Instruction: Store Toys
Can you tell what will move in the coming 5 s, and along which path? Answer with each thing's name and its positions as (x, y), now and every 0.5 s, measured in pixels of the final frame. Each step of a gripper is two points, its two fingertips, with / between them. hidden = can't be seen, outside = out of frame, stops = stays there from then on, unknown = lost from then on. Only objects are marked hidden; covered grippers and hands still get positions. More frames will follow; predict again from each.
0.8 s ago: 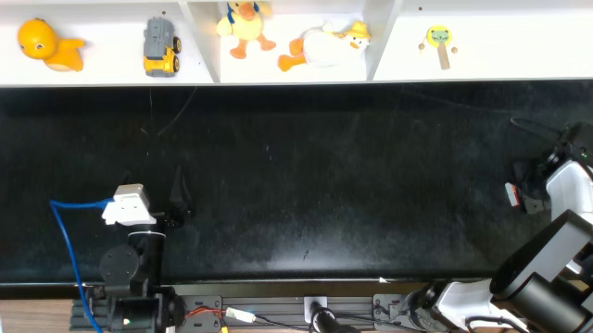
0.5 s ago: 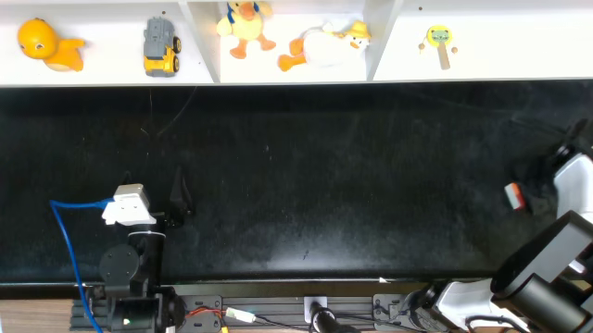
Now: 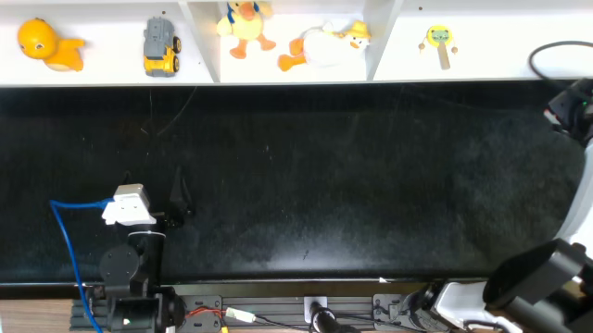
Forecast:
Rubik's cube: (559, 116) (538, 111) (544, 63) (537, 36) (527, 36) (522, 41) stops
robot's right gripper: (561, 103)/(580, 120) (535, 102)/(557, 112) (531, 62)/(557, 65) (512, 42)/(537, 40) (514, 32)/(536, 32) (499, 38)/(539, 40) (499, 63)/(544, 70) (494, 108)/(553, 112) (491, 115)/(550, 119) (421, 121)/(479, 105) (393, 168)/(450, 141)

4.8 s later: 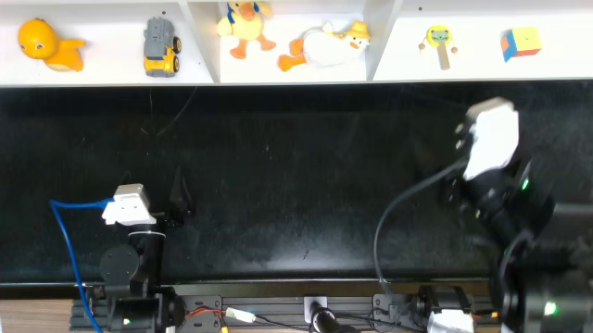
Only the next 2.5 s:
robot's right gripper: (407, 147)/(466, 123) (392, 165)/(445, 152) (388, 172)/(434, 164) stops

